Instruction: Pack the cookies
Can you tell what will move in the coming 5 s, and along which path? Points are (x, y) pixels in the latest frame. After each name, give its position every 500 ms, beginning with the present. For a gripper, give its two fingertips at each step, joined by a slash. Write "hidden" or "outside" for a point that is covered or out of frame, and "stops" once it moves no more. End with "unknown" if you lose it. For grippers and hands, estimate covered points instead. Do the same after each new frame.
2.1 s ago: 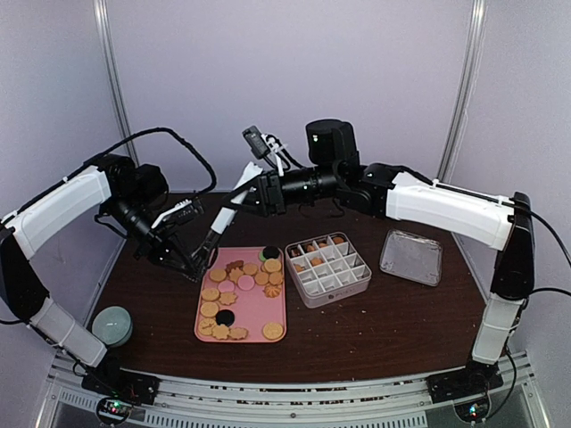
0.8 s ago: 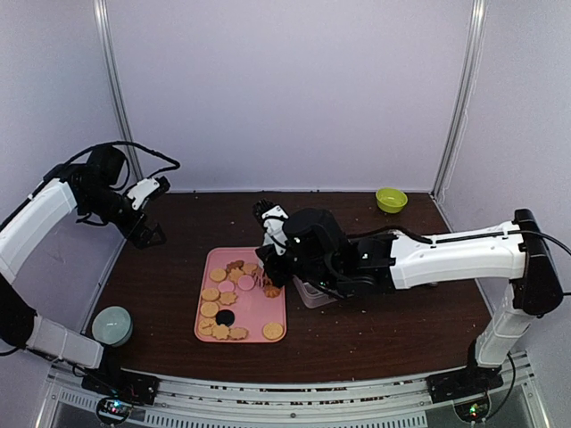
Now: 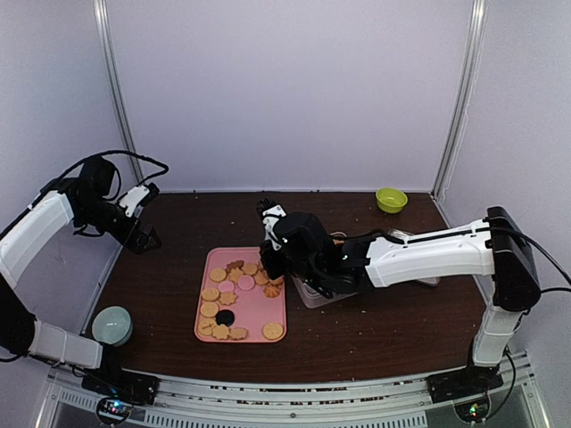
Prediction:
white-handled metal tongs: (268, 248) (263, 249) (260, 251) (258, 251) (260, 249) (279, 225) (338, 210) (335, 221) (332, 223) (310, 233) (288, 242)
round tan cookie: (261, 278) (261, 278) (261, 278) (261, 278) hidden (273, 255) (332, 240) (330, 251) (330, 254) hidden hidden
robot's left gripper: (139, 228)/(160, 244) (145, 229)/(164, 245) (147, 229)/(166, 244) (149, 229)/(167, 244) (150, 229)/(168, 244) (151, 230)/(168, 244) stops
robot's right gripper: (260, 246)/(270, 241) (254, 248)/(266, 242) (253, 248)/(267, 241) (250, 248)/(262, 241) (252, 248)/(260, 244) (276, 213)/(285, 209) (333, 212)/(341, 209) (329, 218)/(337, 215) (328, 219)/(338, 215) (334, 203)/(342, 201) (280, 223)/(289, 218)

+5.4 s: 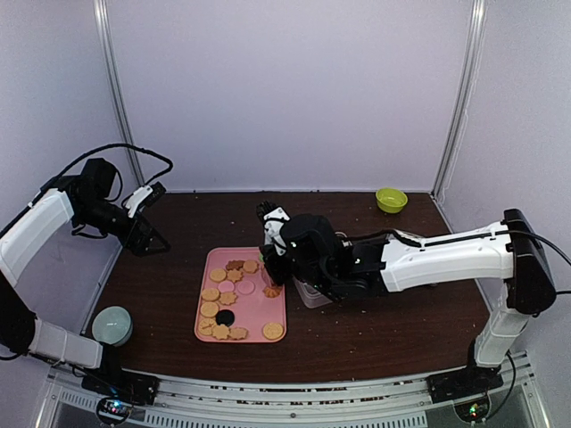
white-handled metal tongs: (269, 251) (272, 252) (271, 252) (267, 245) (264, 249) (266, 255) (264, 257) (260, 260) (255, 262) stops
orange swirl cookie: (272, 291) (272, 291) (272, 291) (272, 291) (273, 291) (274, 291) (271, 292) (266, 296) (260, 301) stops
robot's right gripper: (262, 248)/(273, 242) (265, 245)/(281, 237) (268, 245)/(279, 240) (255, 225)/(267, 220) (256, 242)/(270, 235) (257, 245)/(271, 238) (254, 246)/(267, 240) (247, 261)/(259, 255) (243, 252)/(258, 245) (240, 258)/(254, 251) (242, 259)/(254, 252)

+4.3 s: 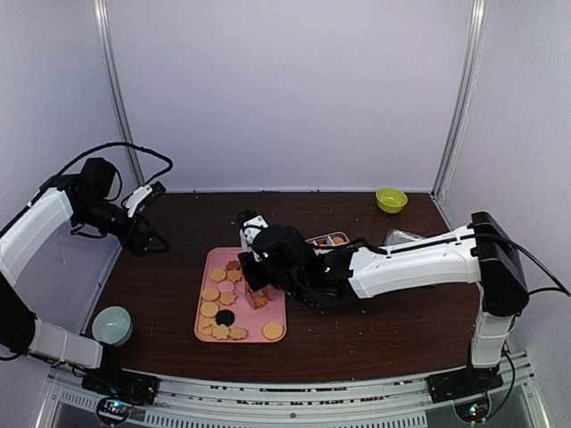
white-handled metal tongs: (252, 265) (252, 267) (257, 256) (323, 210) (349, 210) (352, 207) (354, 199) (346, 208) (348, 206) (365, 204) (356, 222)
orange swirl cookie: (260, 301) (258, 301) (265, 292) (322, 246) (348, 245) (352, 244) (352, 237) (346, 247) (346, 253) (346, 254) (343, 259)
robot's left gripper: (156, 232)/(169, 248) (156, 232)/(169, 248) (156, 232)/(169, 248) (156, 232)/(169, 248) (163, 235)/(174, 251) (211, 240)/(218, 255) (213, 239)/(220, 254) (212, 239)/(220, 255) (210, 237)/(218, 254) (207, 236)/(215, 254) (196, 230)/(204, 248)
robot's right gripper: (240, 257)/(254, 249) (241, 259)/(255, 252) (246, 255)/(257, 248) (316, 180)/(329, 177) (345, 200)/(357, 197) (355, 190)/(367, 187) (348, 186)/(359, 184) (337, 198)/(350, 195) (337, 197)/(351, 193) (362, 189)/(371, 187) (353, 218)/(360, 215)

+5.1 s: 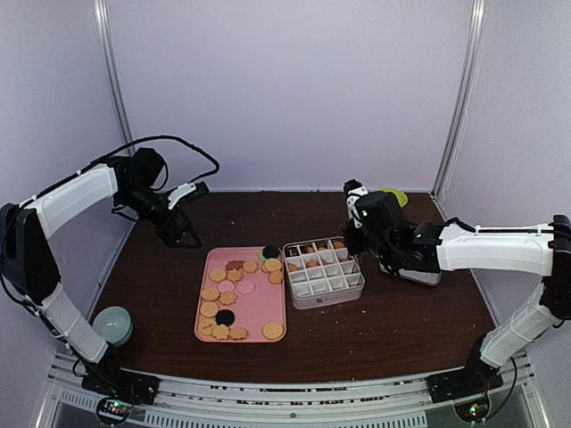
white-handled metal tongs: (353, 228) (334, 224) (263, 226) (246, 237) (251, 237) (255, 237) (260, 237) (276, 232) (289, 238) (293, 240) (295, 238)
round pink cookie: (245, 287) (245, 287) (245, 287) (249, 285) (253, 282) (257, 279) (262, 276) (276, 270) (289, 276) (294, 279) (295, 279)
robot's left gripper: (192, 229)/(200, 246) (181, 229)/(190, 247) (137, 226)/(154, 246) (122, 238)/(144, 257) (133, 242)/(152, 258) (132, 237)/(150, 253) (132, 239)/(147, 255) (135, 240)/(150, 254) stops
robot's right gripper: (347, 224)/(355, 221) (347, 216)/(355, 213) (248, 218)/(259, 213) (218, 233)/(232, 226) (225, 234)/(239, 227) (229, 242)/(243, 236) (243, 236)/(255, 231) (283, 220)/(296, 215) (286, 227)/(299, 222) (282, 225)/(300, 220) (287, 220)/(297, 217)

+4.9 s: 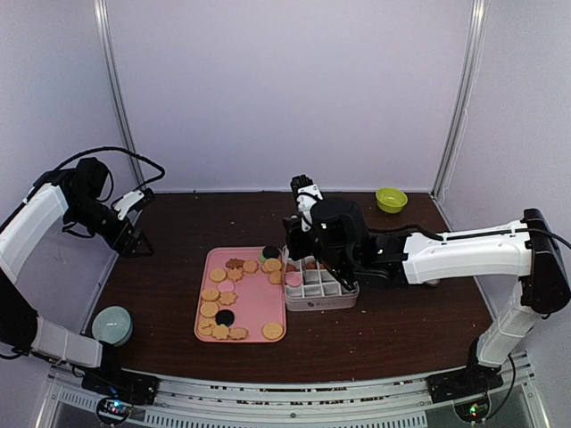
white-handled metal tongs: (294, 239) (301, 236) (303, 230) (300, 231) (296, 235) (299, 233) (265, 306) (244, 350) (245, 350) (249, 350) (261, 343)
robot's left gripper: (138, 238)/(153, 252) (138, 238)/(153, 252) (138, 238)/(153, 252) (139, 238)/(153, 252) (139, 238)/(154, 252) (139, 238)/(154, 252) (141, 238)/(155, 252) (175, 256)/(182, 275) (164, 254)/(174, 274) (157, 252)/(168, 273) (164, 254)/(166, 282)
robot's right gripper: (285, 221)/(296, 217) (291, 211)/(302, 207) (294, 203)/(304, 200) (291, 203)/(301, 199) (285, 209)/(297, 205) (287, 201)/(297, 198) (289, 198)/(299, 194) (278, 259)/(292, 251) (245, 318)/(254, 312) (253, 325)/(256, 323) (253, 312)/(253, 311)

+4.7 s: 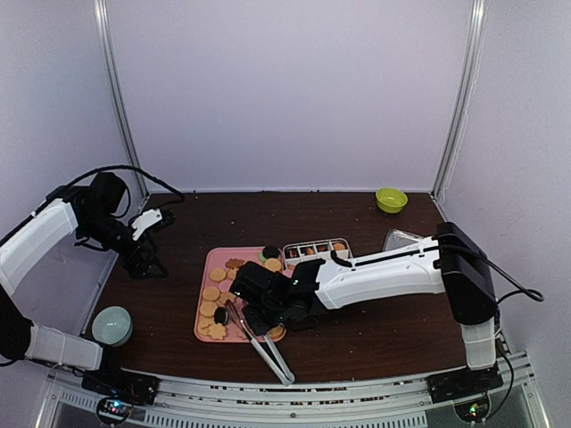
white-handled metal tongs: (260, 342) (262, 343) (264, 343) (265, 344) (266, 344) (258, 319) (252, 298) (257, 283) (265, 258) (268, 183) (271, 157)
robot's left gripper: (158, 251)/(167, 274) (175, 254)/(170, 288) (183, 258)/(176, 290) (183, 261)/(175, 292) (184, 262)/(176, 294) (197, 272)/(186, 299) (205, 267)/(196, 288) (202, 281)/(202, 281) (211, 262)/(211, 263) (218, 198)/(218, 198) (217, 178)/(217, 178)
robot's right gripper: (257, 318)/(257, 317) (250, 299)/(250, 299) (267, 330)/(280, 320) (267, 338)/(273, 333) (273, 341)/(273, 341) (265, 314)/(265, 314) (252, 288)/(252, 288) (253, 281)/(254, 281) (287, 204)/(325, 190) (326, 188)/(350, 190) (290, 155)/(304, 162)

